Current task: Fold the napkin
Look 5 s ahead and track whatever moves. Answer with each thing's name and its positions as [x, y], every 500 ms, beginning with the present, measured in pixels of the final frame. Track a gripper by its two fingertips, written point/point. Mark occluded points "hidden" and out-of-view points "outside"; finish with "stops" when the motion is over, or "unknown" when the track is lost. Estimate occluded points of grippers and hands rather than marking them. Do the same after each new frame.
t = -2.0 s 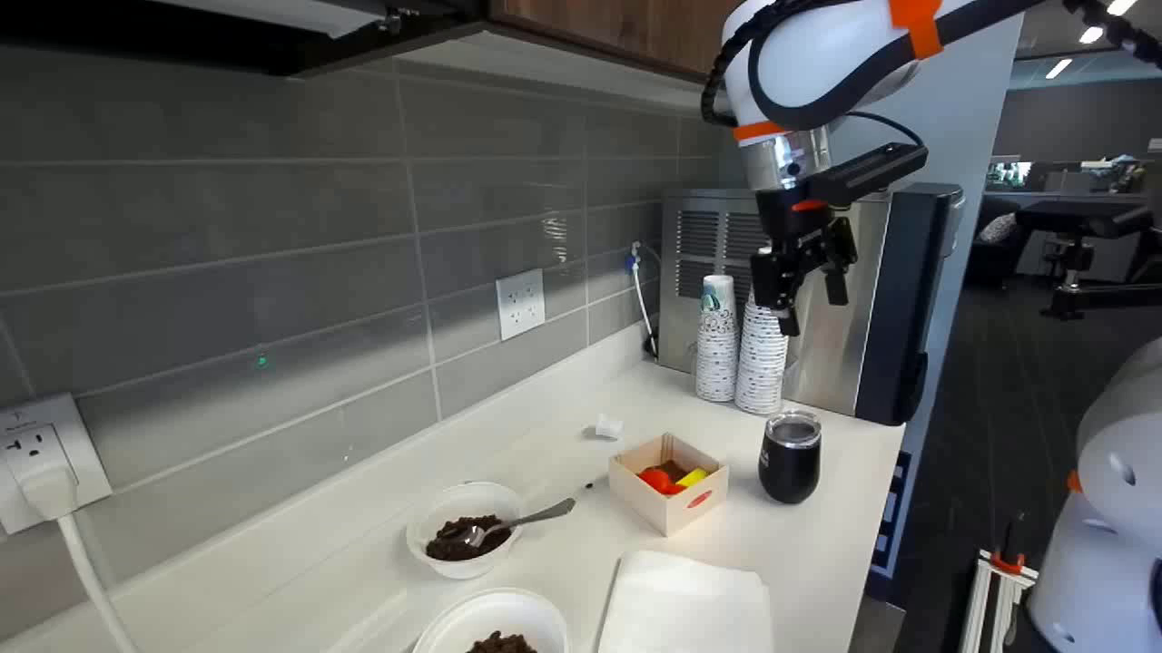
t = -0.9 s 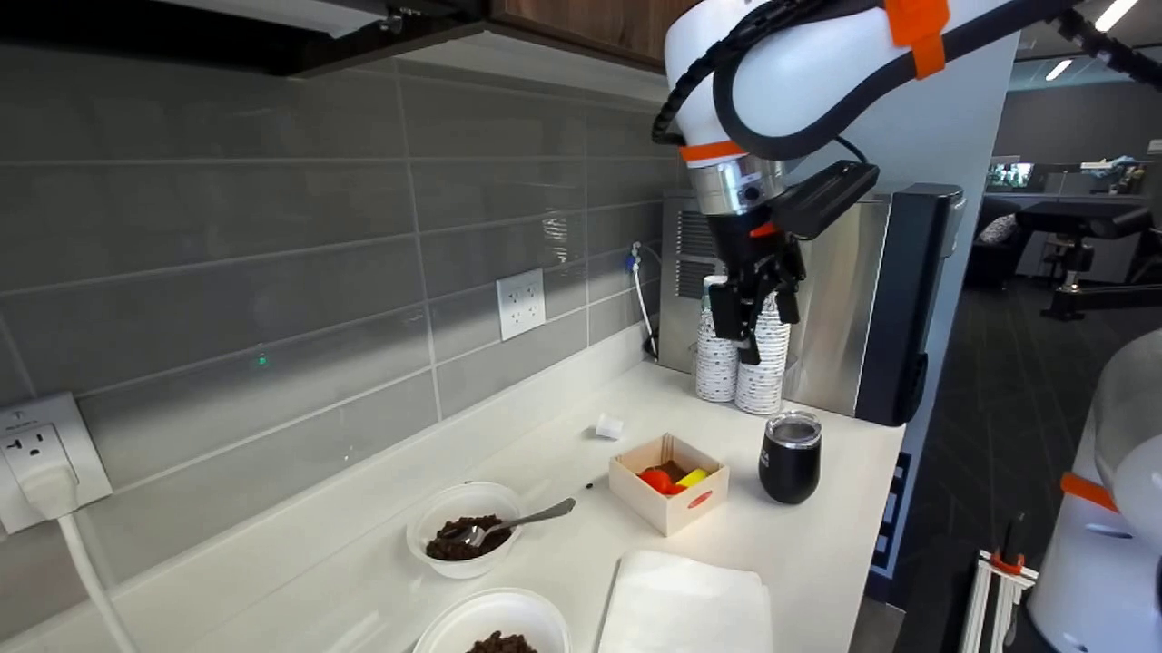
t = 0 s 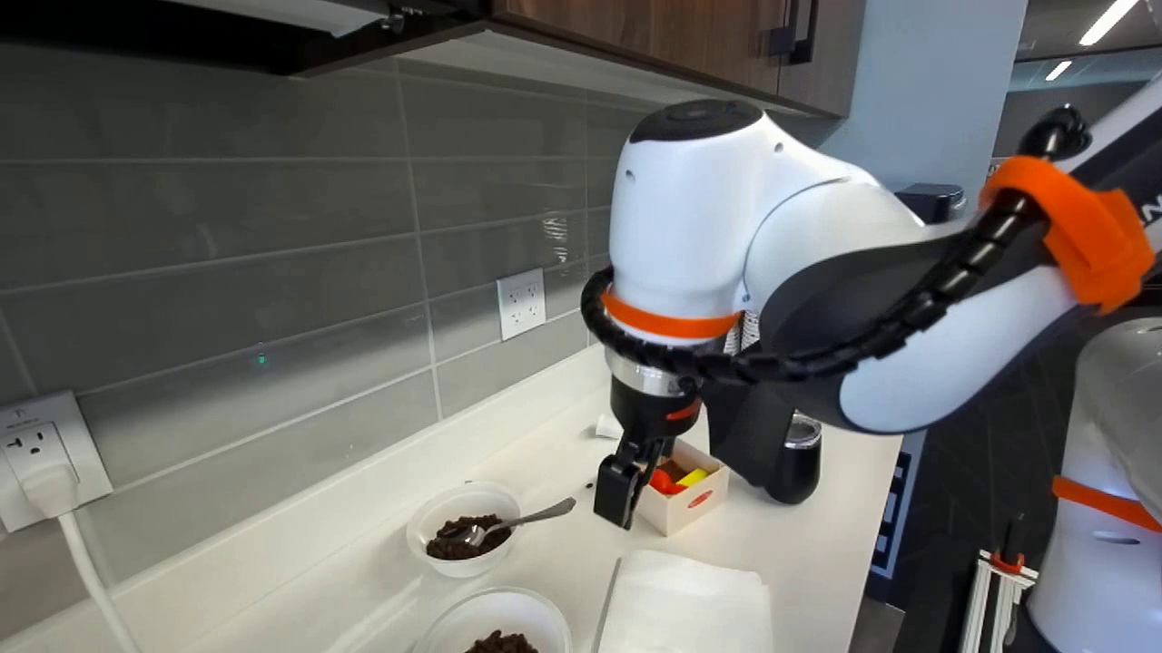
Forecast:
white bowl of dark food: [492, 648] [492, 648] [492, 648] [492, 648] [492, 648] [492, 648] [492, 648] [490, 648] [472, 646] [457, 641] [452, 635]
gripper: [658, 454]/[622, 519] [656, 568]/outside [659, 620]/outside outside outside outside outside outside outside outside outside

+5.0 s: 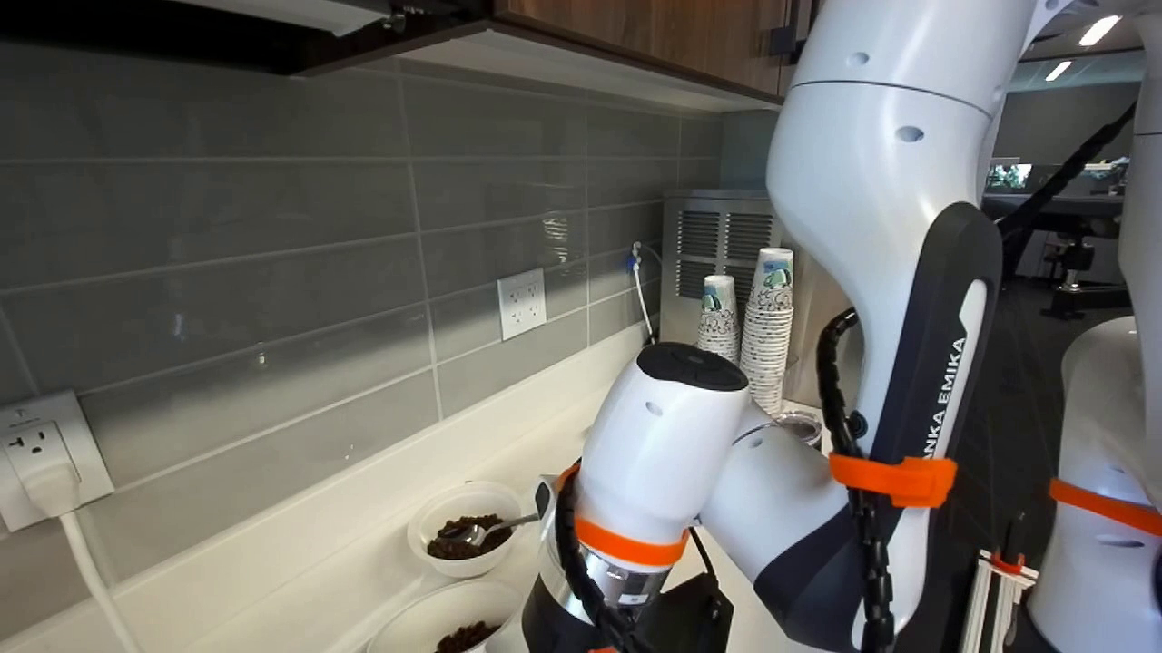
white paper napkin: [665, 633] [620, 631] [629, 599] [638, 579] [646, 567] [653, 589] [640, 637] [636, 648] [643, 629] [627, 590] [651, 584]
white bowl of dark food: [452, 635] [457, 620] [469, 620] stops
gripper: outside outside [581, 621]/[581, 621] [612, 577]/[612, 577] [616, 559]/[616, 559] [619, 606]/[619, 606] outside outside outside [586, 612]/[586, 612] [615, 612]/[615, 612]

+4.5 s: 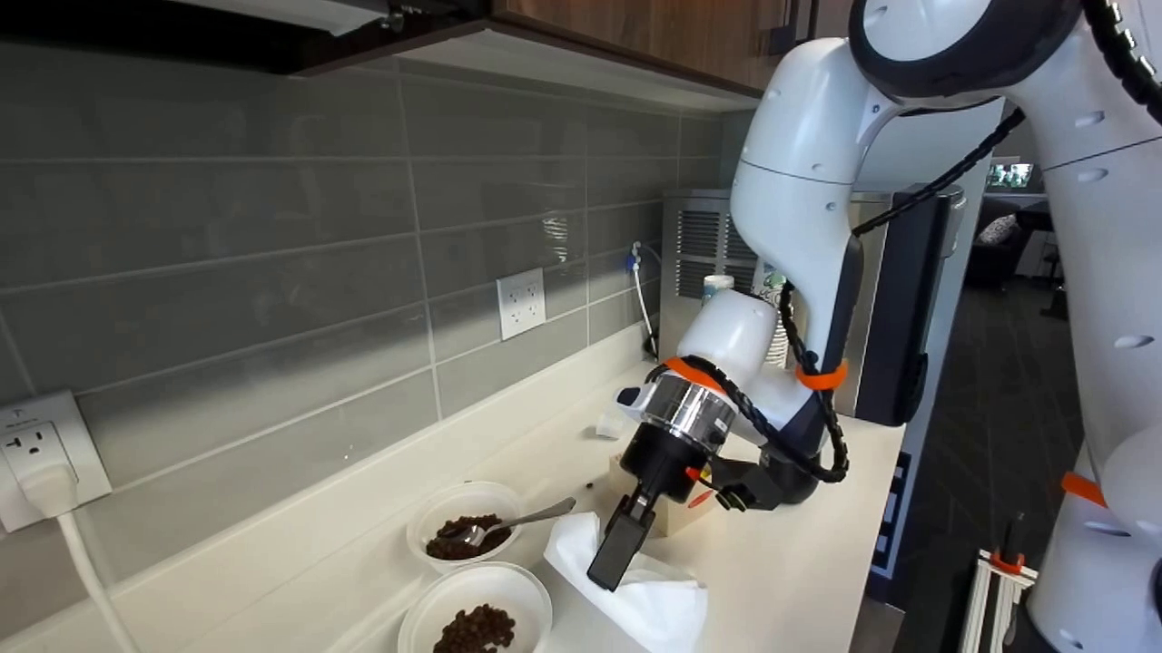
white paper napkin: [626, 588] [653, 584] [677, 579] [687, 572] [692, 570] [703, 586] [708, 592] [706, 582] [703, 572] [707, 570] [712, 577]
gripper: [586, 611]/[586, 611] [618, 612]/[618, 612] [645, 590]/[645, 590] [663, 572]/[663, 572] [678, 554]/[678, 554] [720, 591]/[715, 598] [743, 589]/[723, 627] [747, 565]/[718, 617] [740, 546]/[716, 600] [740, 516]/[719, 569] [738, 455]/[721, 508]

